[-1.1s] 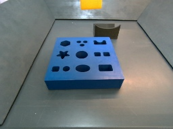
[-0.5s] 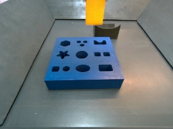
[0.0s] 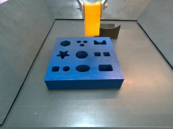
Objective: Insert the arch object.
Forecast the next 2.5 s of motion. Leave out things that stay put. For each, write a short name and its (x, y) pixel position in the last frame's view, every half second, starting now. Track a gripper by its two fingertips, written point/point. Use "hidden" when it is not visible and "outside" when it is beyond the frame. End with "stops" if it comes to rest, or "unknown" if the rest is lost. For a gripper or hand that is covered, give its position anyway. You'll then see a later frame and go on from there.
yellow arch block: (92, 19) (96, 24) (98, 30) (100, 36) (101, 39) (102, 40)
blue board with shaped holes: (84, 62) (84, 62) (84, 62) (83, 62) (81, 65) (79, 67)
robot gripper: (84, 19)/(101, 18) (88, 24)/(105, 23) (90, 31)/(106, 30) (92, 38)/(107, 37) (93, 40)/(109, 40) (94, 42)/(109, 42)

